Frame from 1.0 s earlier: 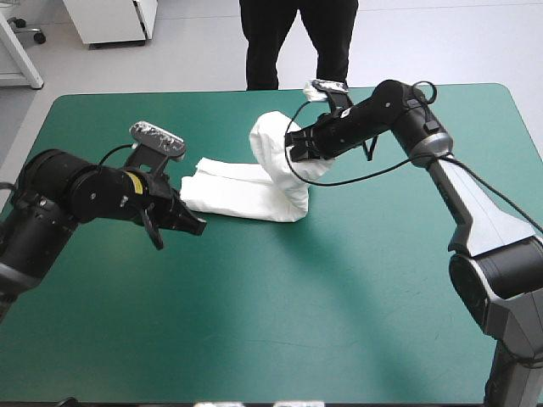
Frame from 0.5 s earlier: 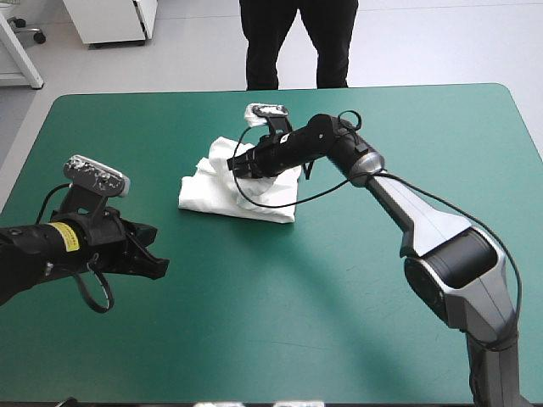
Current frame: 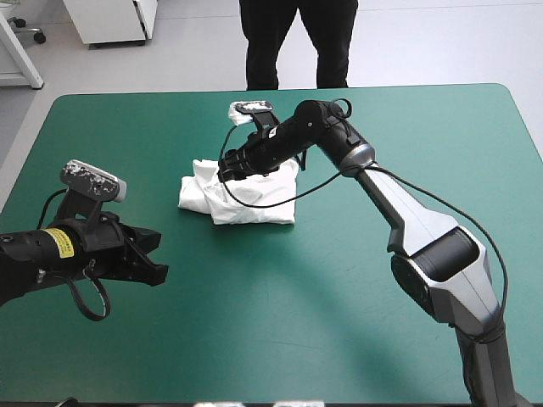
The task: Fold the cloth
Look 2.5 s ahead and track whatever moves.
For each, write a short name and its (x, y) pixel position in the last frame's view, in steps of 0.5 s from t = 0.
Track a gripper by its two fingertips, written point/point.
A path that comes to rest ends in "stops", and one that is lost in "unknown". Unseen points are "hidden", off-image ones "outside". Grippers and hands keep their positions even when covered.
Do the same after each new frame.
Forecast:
white cloth: (241, 192) (241, 192) (241, 192) (253, 191) (288, 188) (309, 186)
right gripper: (221, 179)/(220, 163) (263, 179)/(252, 162) (277, 189)/(265, 170) (282, 196)/(273, 178) (315, 194)/(309, 183) (334, 192)/(330, 186)

